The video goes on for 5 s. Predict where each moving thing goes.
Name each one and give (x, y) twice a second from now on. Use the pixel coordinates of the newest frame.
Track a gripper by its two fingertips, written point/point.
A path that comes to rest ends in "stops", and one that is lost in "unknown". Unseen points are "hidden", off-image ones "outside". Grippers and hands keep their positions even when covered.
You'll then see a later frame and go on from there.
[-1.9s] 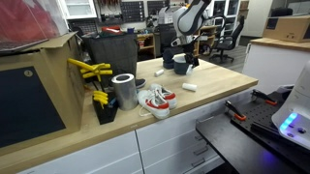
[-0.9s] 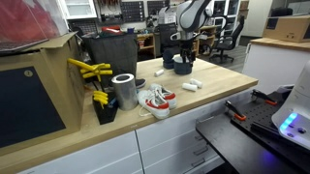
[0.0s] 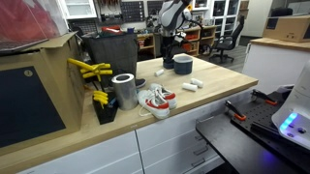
white plastic cylinder: (159, 73) (159, 73) (159, 73) (159, 73) (160, 74) (162, 74) (165, 75) (176, 79) (185, 80) stops
gripper: (169, 57)/(165, 62) (165, 59)/(158, 63) (168, 65)/(158, 68) (164, 68)/(154, 71) (165, 66)/(155, 70) (170, 69)/(162, 74) (169, 73)/(162, 78) (177, 71)/(172, 77) (184, 62)/(180, 67) (181, 51)/(176, 56) (186, 41)/(181, 45)

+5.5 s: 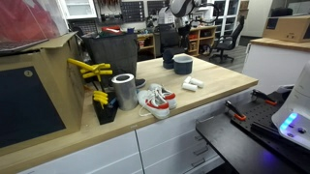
dark blue container with grey rim: (183, 65) (183, 65) (182, 65) (187, 65) (191, 65) (196, 65) (199, 65) stops
gripper: (188, 50)/(187, 53) (188, 57)/(188, 60) (185, 60)/(185, 61) (184, 61)/(184, 61) (190, 61)/(191, 61) (197, 61)/(197, 61) (200, 61)/(201, 62) (194, 52)/(194, 55) (191, 46)/(186, 52) (197, 38)/(187, 43) (203, 27)/(192, 31)

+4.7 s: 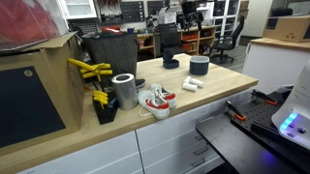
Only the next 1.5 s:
gripper: (200, 31)/(189, 35) (205, 28)/(193, 31) (213, 33)/(199, 37) (216, 34)/(201, 38)

